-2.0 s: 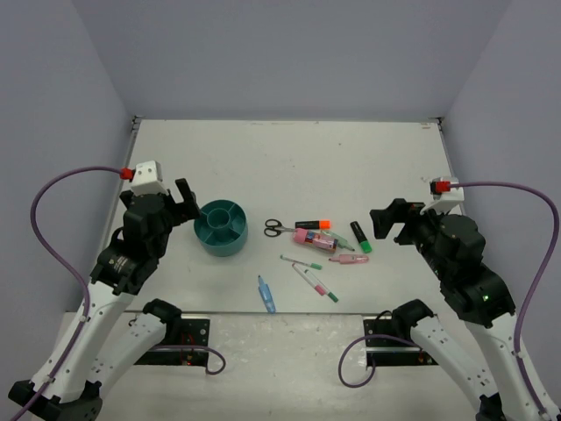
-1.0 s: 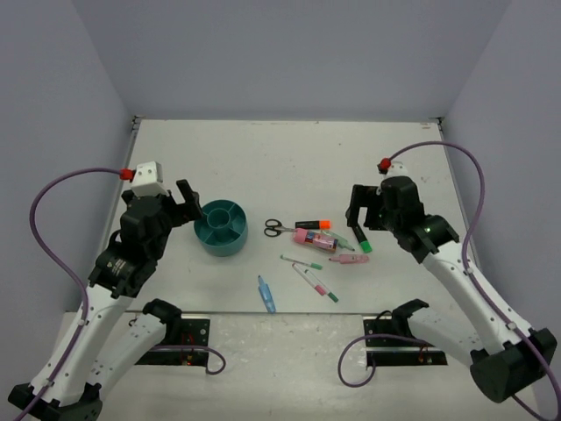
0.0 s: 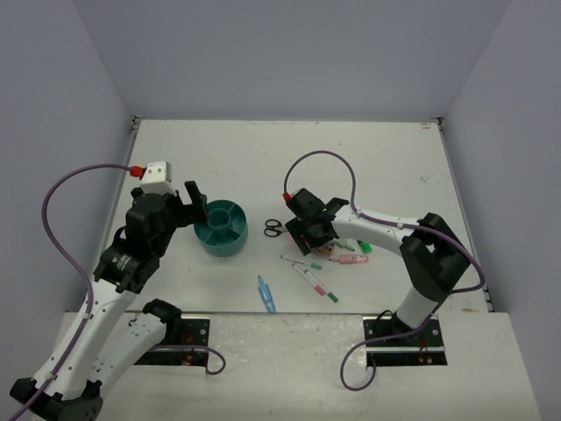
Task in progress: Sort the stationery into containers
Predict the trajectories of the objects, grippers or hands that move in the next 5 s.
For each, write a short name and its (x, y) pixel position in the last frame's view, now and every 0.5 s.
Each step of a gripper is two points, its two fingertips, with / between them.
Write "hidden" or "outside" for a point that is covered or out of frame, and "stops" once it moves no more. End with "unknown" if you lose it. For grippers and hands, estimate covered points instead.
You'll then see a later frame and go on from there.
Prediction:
pink-capped tube of pens: (312, 241) (313, 244) (312, 245) (310, 226) (300, 222) (295, 225) (272, 197) hidden (221, 211) (220, 214) (218, 218)
robot's left gripper: (170, 200)/(204, 196) (171, 200)/(205, 197) (172, 200)/(205, 197) (188, 199)/(219, 198) (264, 207)/(276, 215) (300, 220)/(303, 227) (271, 185)/(283, 187) (203, 186)/(219, 183) (205, 195)/(220, 193) (205, 196)/(220, 193) (196, 196)/(229, 190)
robot's right gripper: (308, 249)/(327, 236) (312, 251)/(324, 241) (310, 252)/(320, 244) (307, 236)/(319, 228) (298, 234)/(308, 223) (293, 244)/(299, 231) (296, 235)/(319, 215) (311, 233)/(339, 219) (311, 235)/(339, 221) (311, 235)/(339, 221) (306, 242)/(333, 228)

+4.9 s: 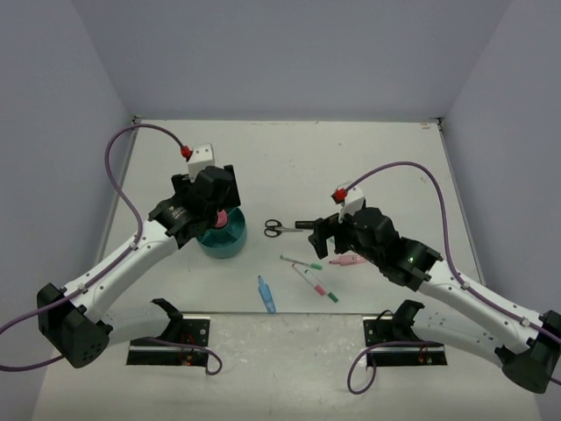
translucent blue highlighter: (266, 295) (266, 295) (266, 295) hidden (288, 232) (290, 232) (289, 229) (283, 222) (286, 223) stops
robot's left gripper: (195, 196)/(229, 190) (182, 190)/(217, 181) (168, 197)/(203, 188) (169, 202)/(204, 194) (233, 206)/(257, 208) (279, 215)/(290, 218) (293, 218)/(293, 218) (280, 214)/(280, 214) (285, 204)/(285, 204) (288, 207)/(288, 208) (295, 215)/(295, 215)
robot's right gripper: (309, 237)/(337, 223) (273, 286)/(298, 270) (263, 302)/(277, 292) (270, 298)/(275, 294) (287, 258)/(294, 255) (291, 245)/(298, 242) (290, 242)/(297, 239) (274, 257)/(293, 247) (287, 243)/(300, 238) (281, 243)/(288, 240) (280, 236)/(285, 233)

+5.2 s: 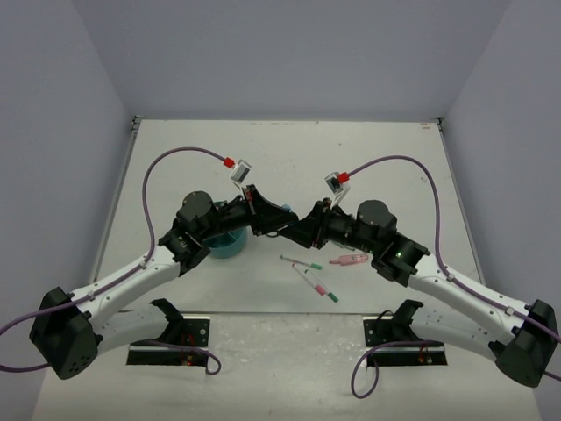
translucent blue highlighter: (288, 218) (295, 215) (294, 229) (295, 247) (295, 245) (299, 254) (296, 250) (292, 244) (289, 233) (285, 226) (285, 230)
robot's left gripper: (297, 217)/(297, 217) (289, 209)/(298, 217) (282, 199)/(293, 216) (296, 219)/(295, 232) (291, 222)/(287, 236) (297, 226)/(296, 232) (290, 231)/(288, 233) (289, 230)/(288, 232) (290, 220)/(289, 222) (287, 213)/(287, 215) (292, 230)/(293, 232)
robot's right gripper: (280, 231)/(285, 228) (283, 232)/(285, 231) (286, 252)/(287, 249) (296, 274)/(294, 270) (292, 269)/(291, 265) (297, 277)/(296, 273) (295, 271)/(294, 267) (292, 262)/(291, 258) (283, 247)/(284, 244) (275, 241)/(276, 238) (278, 251)/(278, 248)

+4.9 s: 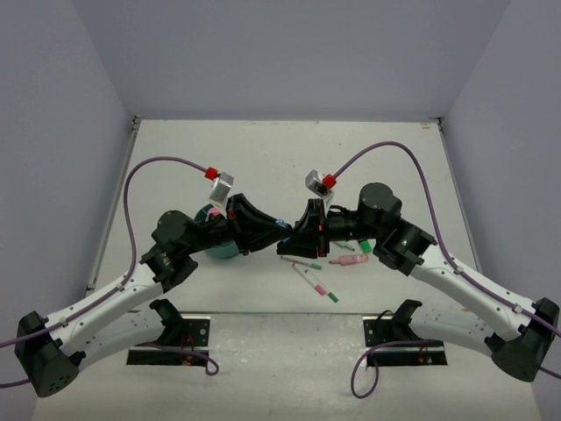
translucent blue highlighter: (284, 229) (287, 232) (254, 205) hidden hidden hidden hidden hidden hidden hidden hidden
robot's left gripper: (291, 226)/(291, 230) (289, 226)/(290, 228) (253, 193)/(256, 193) (227, 181)/(230, 180) (214, 188)/(217, 188) (208, 195)/(224, 192) (197, 189)/(229, 181) (193, 196)/(226, 193) (191, 203)/(225, 202) stops
robot's right gripper: (277, 249)/(277, 246) (281, 267)/(282, 243) (286, 244)/(305, 226) (293, 241)/(315, 225) (294, 240)/(316, 224) (293, 241)/(316, 225) (297, 241)/(323, 229) (325, 245)/(345, 239) (336, 244)/(356, 237) (333, 245)/(347, 239) (336, 242)/(342, 238)

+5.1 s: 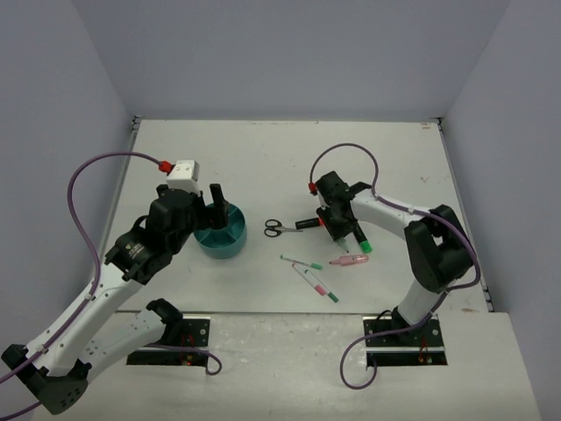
translucent pale green highlighter: (339, 239) (296, 227) (280, 227) (276, 226) (273, 223) (273, 227) (275, 224) (277, 225) (275, 225) (275, 225) (282, 235)
robot's left gripper: (193, 203)/(227, 203) (241, 203)/(265, 205) (268, 207)/(281, 208) (266, 205)/(277, 206) (278, 210)/(279, 210) (271, 209)/(272, 209) (269, 200)/(270, 201) (275, 203)/(276, 204) (265, 204)/(266, 204) (266, 200)/(267, 200) (279, 212)/(279, 213)
robot's right gripper: (336, 239)/(342, 236) (289, 237)/(294, 231) (279, 237)/(284, 230) (278, 237)/(284, 231) (275, 231)/(280, 226) (271, 237)/(279, 228) (278, 243)/(289, 232) (279, 240)/(283, 236) (275, 242)/(276, 240) (277, 252)/(300, 231) (289, 247)/(298, 233)

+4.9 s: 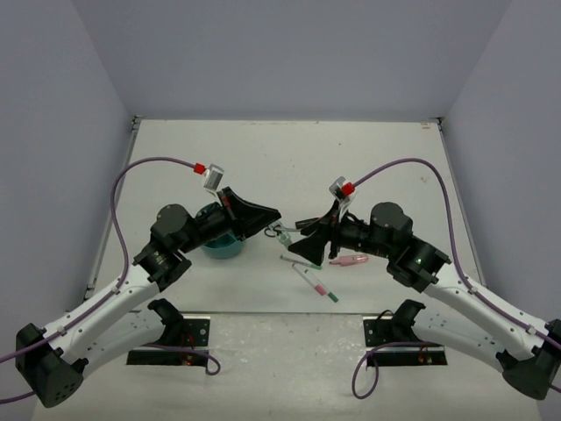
translucent pale green highlighter: (282, 235) (284, 238) (282, 239) (279, 235) (273, 225) (268, 216) hidden hidden hidden hidden hidden
robot's left gripper: (278, 212)/(279, 213) (283, 216)/(283, 217) (283, 214)/(283, 215) (285, 219)/(285, 221) (277, 207)/(277, 208) (268, 194)/(270, 195) (231, 168)/(233, 168) (217, 179)/(219, 179) (207, 194)/(218, 189) (196, 188)/(226, 174) (187, 188)/(219, 176)
robot's right gripper: (289, 246)/(300, 231) (288, 252)/(290, 244) (287, 253)/(287, 252) (286, 244)/(286, 243) (277, 231)/(277, 230) (283, 222)/(301, 202) (300, 219)/(324, 204) (305, 221)/(330, 205) (305, 221)/(329, 206) (308, 220)/(337, 211) (334, 233)/(358, 248)

